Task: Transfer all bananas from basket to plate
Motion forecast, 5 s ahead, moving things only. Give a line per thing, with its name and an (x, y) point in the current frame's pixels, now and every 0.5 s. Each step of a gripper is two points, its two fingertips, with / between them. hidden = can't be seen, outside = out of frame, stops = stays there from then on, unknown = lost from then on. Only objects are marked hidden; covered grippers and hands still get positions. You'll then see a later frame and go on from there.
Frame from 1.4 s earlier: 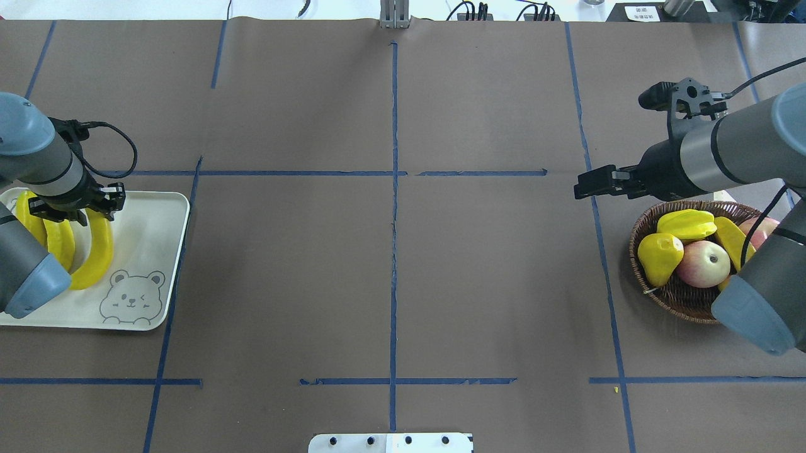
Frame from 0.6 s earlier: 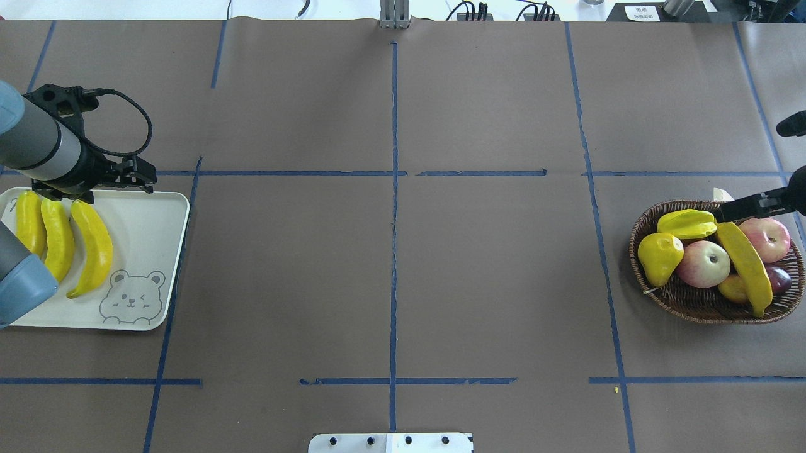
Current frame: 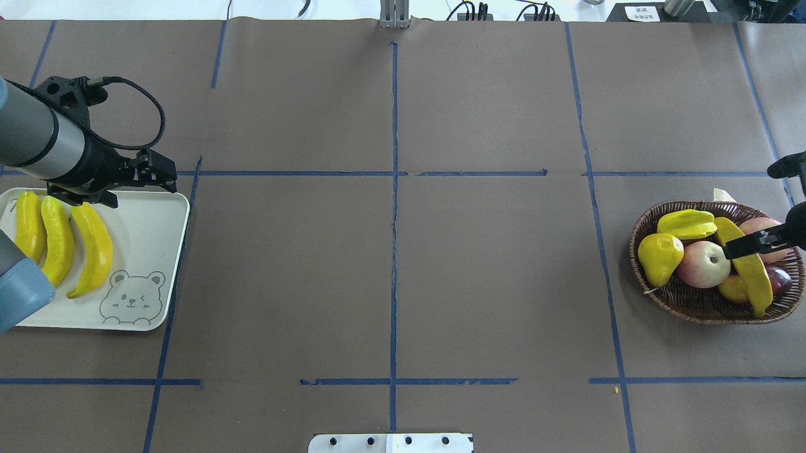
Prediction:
yellow banana: (747, 262) (748, 261) (749, 261) (751, 255) (758, 220) (765, 185) (693, 170) (569, 168) (466, 180) (416, 212) (411, 216)
robot's left gripper: (118, 201)/(171, 187) (126, 201)/(179, 185) (137, 202)/(190, 185) (140, 201)/(193, 184) (153, 207)/(205, 190) (171, 209)/(222, 190) (228, 200)/(275, 173) (286, 185)/(320, 146) (312, 175)/(343, 129) (344, 166)/(375, 116) (378, 196)/(411, 148)
robot's right gripper: (725, 254)/(774, 242) (726, 281)/(774, 267) (735, 289)/(782, 274) (748, 281)/(771, 274) (805, 243)/outside (788, 212)/outside (695, 154)/(710, 157) (571, 141)/(589, 148) (434, 200)/(455, 207) (393, 232)/(414, 237) (383, 234)/(404, 239)

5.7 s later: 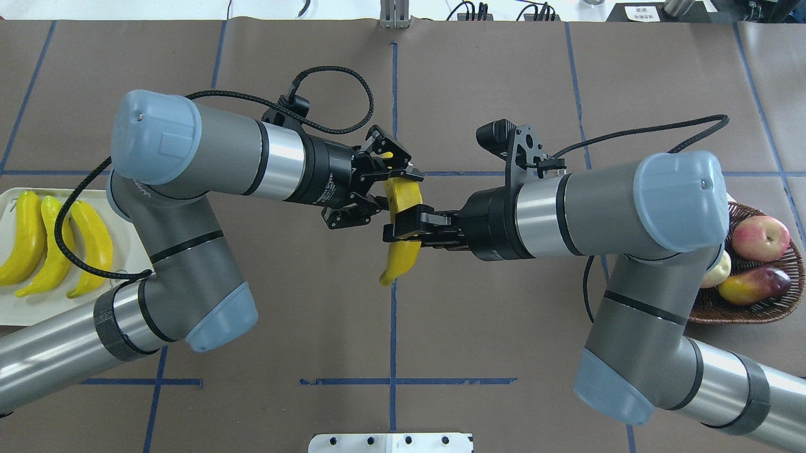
yellow banana: (404, 221) (381, 213) (326, 198) (194, 217) (136, 242) (138, 254) stops
robot's left gripper: (396, 206)/(418, 174) (399, 192)/(410, 176) (326, 176)/(337, 162) (195, 191)/(207, 183) (137, 224)/(151, 218) (138, 239)/(154, 233) (116, 237)/(159, 223) (16, 185)/(68, 179) outside outside outside
robot's right gripper: (385, 234)/(407, 239) (382, 230)/(427, 242) (404, 211)/(453, 226) (472, 168)/(523, 179) (539, 157)/(592, 154) (574, 141)/(626, 138) (613, 128)/(666, 121) (705, 114)/(756, 102) outside outside outside

